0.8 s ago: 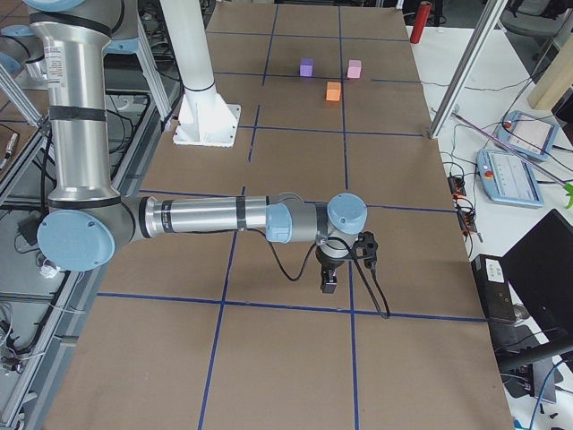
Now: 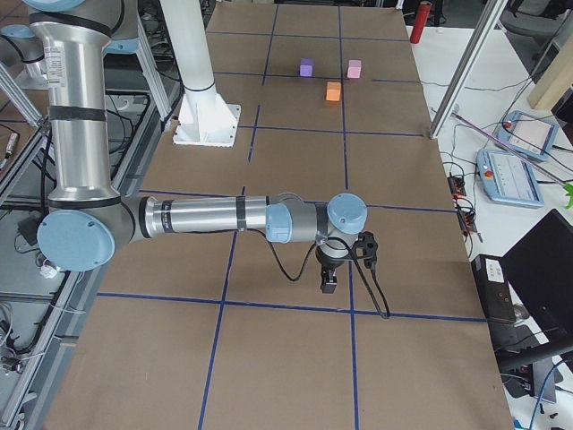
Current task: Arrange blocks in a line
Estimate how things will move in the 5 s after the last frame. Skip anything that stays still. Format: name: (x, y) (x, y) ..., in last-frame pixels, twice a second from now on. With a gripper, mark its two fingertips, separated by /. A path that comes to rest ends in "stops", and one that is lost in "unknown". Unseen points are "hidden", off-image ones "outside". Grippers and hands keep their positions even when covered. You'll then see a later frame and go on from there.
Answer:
orange block: (333, 91) (333, 91) (333, 91) (333, 91) (333, 89) (332, 80) (330, 71) stops
right gripper: outside outside (346, 61)/(346, 55) (340, 80)/(340, 73) (335, 92)/(335, 85) (334, 83)/(334, 76) (332, 74)/(332, 68) (330, 67)/(330, 62) outside outside outside

